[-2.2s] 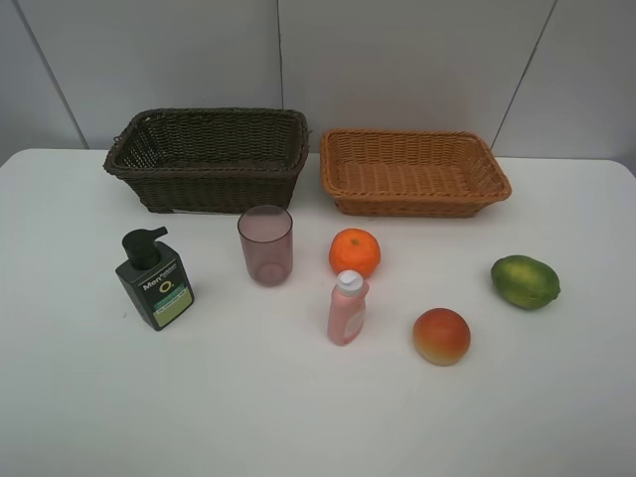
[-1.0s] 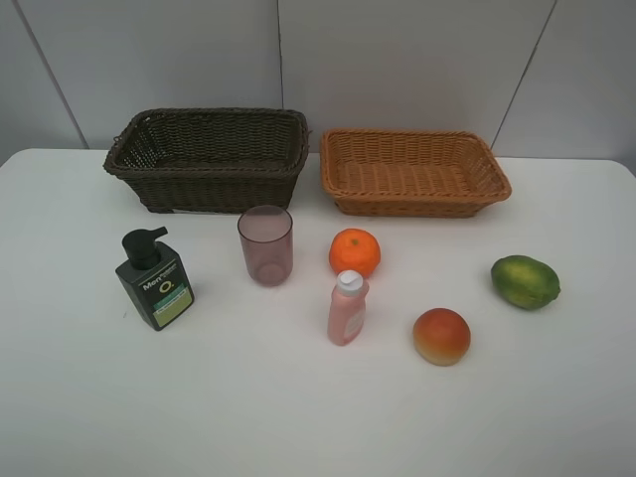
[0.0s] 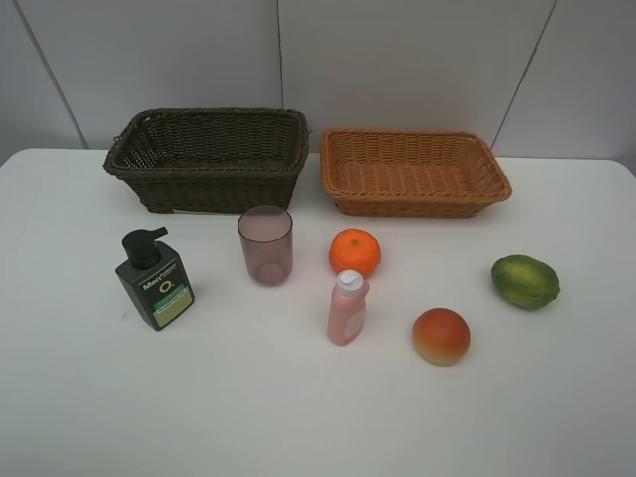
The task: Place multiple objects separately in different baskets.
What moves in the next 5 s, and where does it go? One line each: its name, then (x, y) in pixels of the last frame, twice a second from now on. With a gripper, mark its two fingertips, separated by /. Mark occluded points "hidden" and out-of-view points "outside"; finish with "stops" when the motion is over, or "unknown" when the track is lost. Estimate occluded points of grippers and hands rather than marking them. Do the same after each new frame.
green mango: (525, 281) (525, 281) (525, 281) (525, 281) (525, 281) (525, 281) (526, 281) (529, 282) (530, 282) (529, 267) (513, 208)
black gripper: outside (548, 234)/(634, 227) (514, 244)/(584, 230) (505, 266)/(570, 252) (504, 284)/(566, 266) (503, 290)/(563, 269) (502, 296)/(560, 274) (503, 303)/(558, 280) (503, 306)/(556, 282) (499, 290)/(557, 268) (475, 227)/(543, 210)

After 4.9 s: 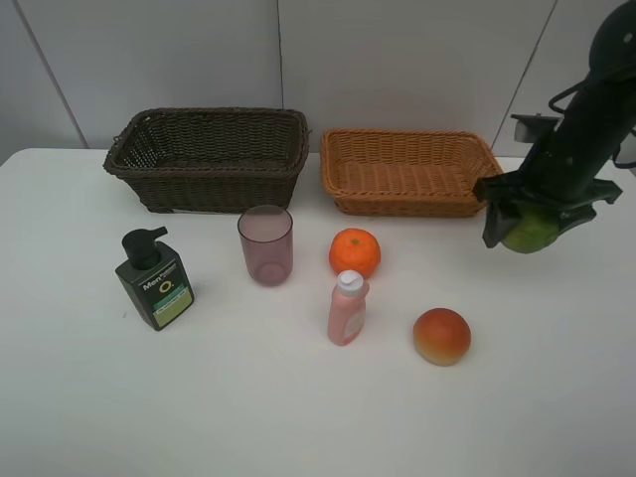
green mango: (528, 227) (467, 151) (423, 157) (388, 164) (383, 170) stops
black gripper: (489, 246)/(558, 229) (433, 170)/(493, 155) (394, 175)/(446, 161) (364, 180)/(410, 169) (361, 176)/(411, 168) (358, 169)/(417, 157) (380, 206)/(441, 184) (430, 282)/(489, 245) (451, 348)/(476, 305) (446, 366)/(467, 320) (439, 371)/(459, 325)

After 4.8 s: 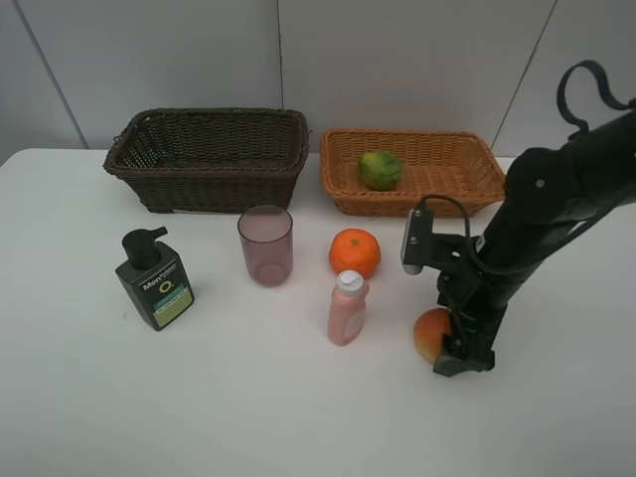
red-yellow peach: (441, 336) (441, 330) (438, 319) (435, 306) (434, 222) (434, 178) (435, 170) (434, 173) stops
black gripper: (441, 375)/(462, 327) (435, 363)/(454, 320) (432, 352)/(451, 309) (428, 338)/(449, 295) (407, 242)/(459, 212) (409, 193)/(457, 177) (413, 182)/(457, 174) (414, 183)/(456, 176) (407, 168)/(463, 163) (374, 148)/(438, 139) (330, 172)/(399, 156)

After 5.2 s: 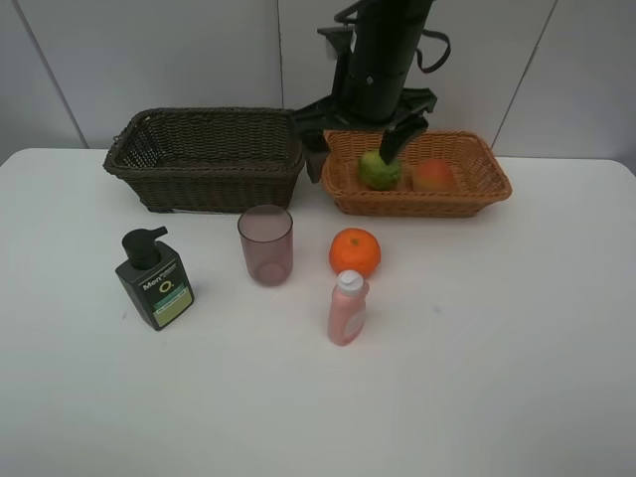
orange: (355, 253) (355, 253) (355, 253) (355, 253) (356, 254) (359, 255) (359, 254) (370, 229) (402, 198) (410, 177) (419, 157)
black gripper: (315, 182)/(386, 163) (322, 249)/(395, 236) (321, 240)/(394, 236) (320, 249)/(390, 248) (324, 263)/(388, 263) (331, 269)/(384, 269) (331, 268)/(384, 267) (339, 245)/(396, 238) (369, 217)/(429, 199) (382, 193)/(434, 181) (395, 168)/(440, 163)

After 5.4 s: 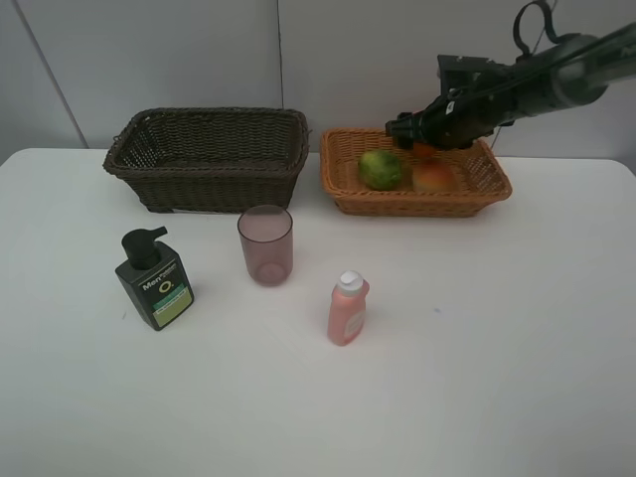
red-yellow peach: (433, 178) (446, 181) (449, 182) hidden hidden hidden hidden (449, 182) stops
orange: (425, 140) (418, 158) (415, 163) hidden hidden hidden hidden hidden (415, 163) stops
black gripper: (405, 149)/(444, 149) (405, 134)/(467, 134) (393, 155)/(461, 155) (377, 179)/(449, 182) (360, 198)/(439, 207) (343, 217)/(429, 232) (322, 252)/(411, 269) (306, 284)/(394, 303) (303, 302)/(388, 320) (312, 306)/(379, 319) (324, 308)/(369, 316)

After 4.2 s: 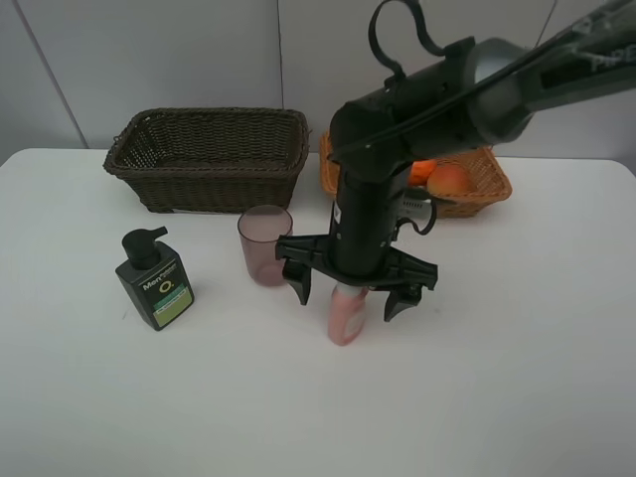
pink bottle with white cap: (348, 308) (347, 309) (347, 311) (350, 290) (343, 205) (311, 130) (268, 110) (264, 139) (264, 157) (265, 169) (265, 172)
black gripper: (303, 304)/(387, 321) (316, 306)/(376, 318) (328, 309)/(365, 316) (333, 291)/(366, 290) (324, 209)/(358, 194) (293, 135)/(324, 117) (254, 114)/(281, 106) (250, 143)/(275, 139) (251, 141)/(286, 136) (252, 126)/(303, 118) (366, 136)/(431, 133)

